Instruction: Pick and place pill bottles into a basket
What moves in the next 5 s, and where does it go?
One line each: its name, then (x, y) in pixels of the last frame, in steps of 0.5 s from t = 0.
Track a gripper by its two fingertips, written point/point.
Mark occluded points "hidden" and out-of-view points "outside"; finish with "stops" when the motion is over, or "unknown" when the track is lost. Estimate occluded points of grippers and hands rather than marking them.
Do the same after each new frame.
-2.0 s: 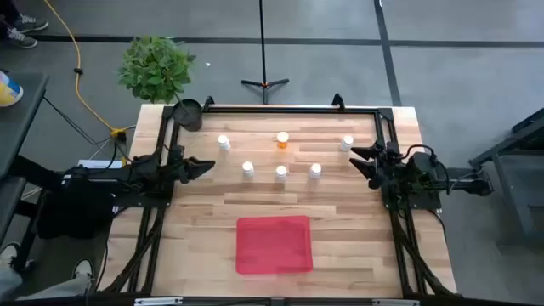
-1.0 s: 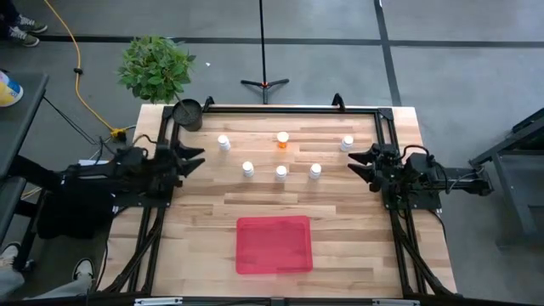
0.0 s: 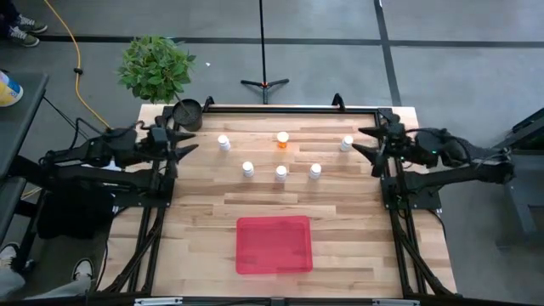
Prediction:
robot's left gripper: (196, 134)/(200, 145) (183, 126)/(186, 132) (196, 133)/(198, 138) (210, 132)/(214, 138) (217, 125)/(225, 138) (217, 124)/(225, 138) (221, 130)/(229, 144) (220, 132)/(228, 145) (221, 135)/(228, 145) (222, 139)/(226, 146) (228, 142)/(232, 149)
robot's right gripper: (350, 145)/(356, 131) (330, 148)/(336, 133) (328, 148)/(334, 134) (329, 153)/(335, 139) stops

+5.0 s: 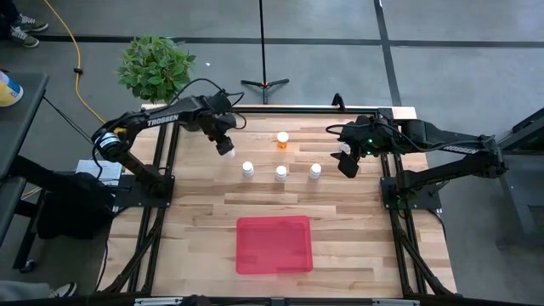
white pill bottle: (228, 150) (243, 139) (242, 141) (235, 141) (228, 140) (227, 146) (237, 161) (251, 178) (262, 199) (270, 203) (278, 210)
robot's left gripper: (228, 142)/(232, 149) (242, 132)/(245, 139) (240, 133)/(239, 142) (216, 120)/(216, 132) (211, 118)/(211, 132) (224, 137)/(222, 151) (228, 152)/(225, 163) (250, 174)/(245, 184) (259, 193)/(255, 204) (270, 193)/(268, 206) (281, 203)/(278, 216)
robot's right gripper: (330, 154)/(336, 141) (330, 154)/(336, 141) (330, 156)/(336, 142) (330, 157)/(335, 143) (327, 157)/(332, 144) (327, 162)/(331, 149) (324, 163)/(328, 149) stops

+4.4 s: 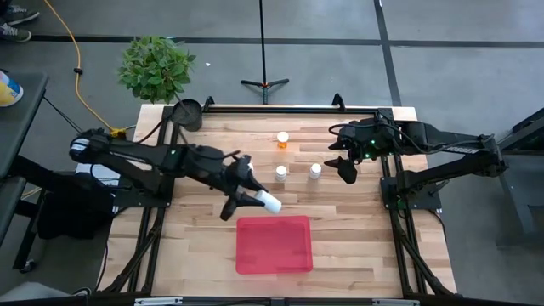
white pill bottle: (269, 201) (276, 209) (284, 216) (292, 224) hidden hidden hidden hidden hidden hidden hidden
robot's left gripper: (268, 193)/(265, 206) (280, 202)/(278, 215) (285, 205)/(283, 218) (292, 214)/(291, 227) (290, 215)/(289, 227) (288, 212)/(287, 225) (291, 223)/(289, 235) (297, 225)/(295, 237) (296, 226)/(293, 237) (299, 219)/(297, 231) (299, 221)/(296, 233)

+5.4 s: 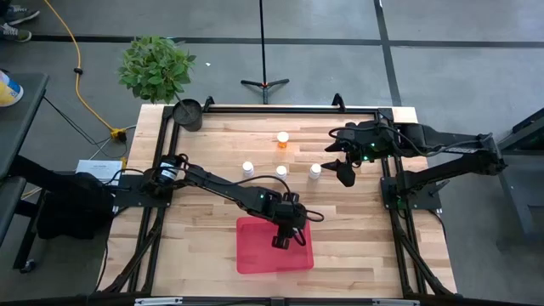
robot's left gripper: (299, 220)/(296, 233) (299, 219)/(296, 232) (299, 215)/(297, 228) (300, 212)/(298, 226) (294, 181)/(294, 198) (272, 151)/(274, 168) (240, 129)/(244, 145) (217, 131)/(220, 144) (201, 133)/(203, 143) (194, 134)/(197, 143) (190, 137)/(191, 145)
robot's right gripper: (321, 165)/(324, 151) (321, 165)/(324, 151) (321, 166)/(324, 152) (322, 166)/(324, 152) (322, 168)/(324, 154) (322, 169)/(324, 155) (322, 168)/(324, 154) (322, 167)/(324, 153) (336, 159)/(338, 144) (361, 146)/(365, 132) (372, 143)/(378, 131)

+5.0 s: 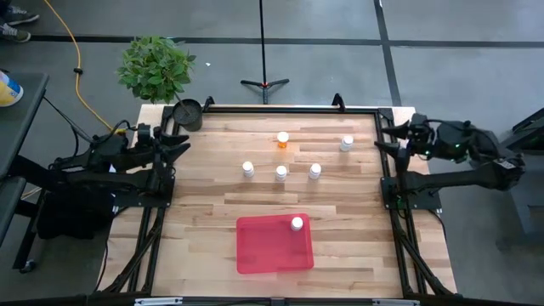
robot's right gripper: (372, 143)/(378, 131) (359, 155)/(367, 145) (363, 147)/(373, 138) (355, 154)/(368, 147) (341, 153)/(357, 146) (338, 144)/(354, 138) (338, 144)/(354, 138) (335, 147)/(350, 142) (335, 145)/(348, 142) (337, 145)/(347, 143) (336, 145)/(343, 144)

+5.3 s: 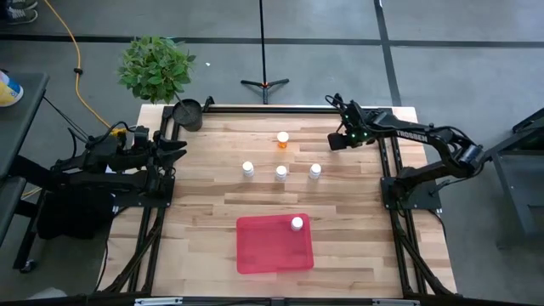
white pill bottle: hidden (326, 146) (305, 153) (290, 157) (279, 160) (270, 163) (260, 166) stops
robot's left gripper: (188, 143)/(187, 152) (188, 143)/(187, 152) (188, 145)/(187, 154) (188, 145)/(187, 154) (188, 143)/(187, 151) (190, 143)/(192, 153) (210, 151)/(215, 162) (222, 157)/(228, 169) (238, 163)/(243, 174) stops
robot's right gripper: (335, 145)/(341, 144) (332, 134)/(335, 133) (325, 129)/(329, 127) (295, 145)/(307, 139) (286, 153)/(295, 146) (268, 127)/(279, 116) (269, 129)/(281, 115) (270, 138)/(281, 123) (271, 141)/(281, 125) (275, 146)/(284, 129) (276, 146)/(284, 129)

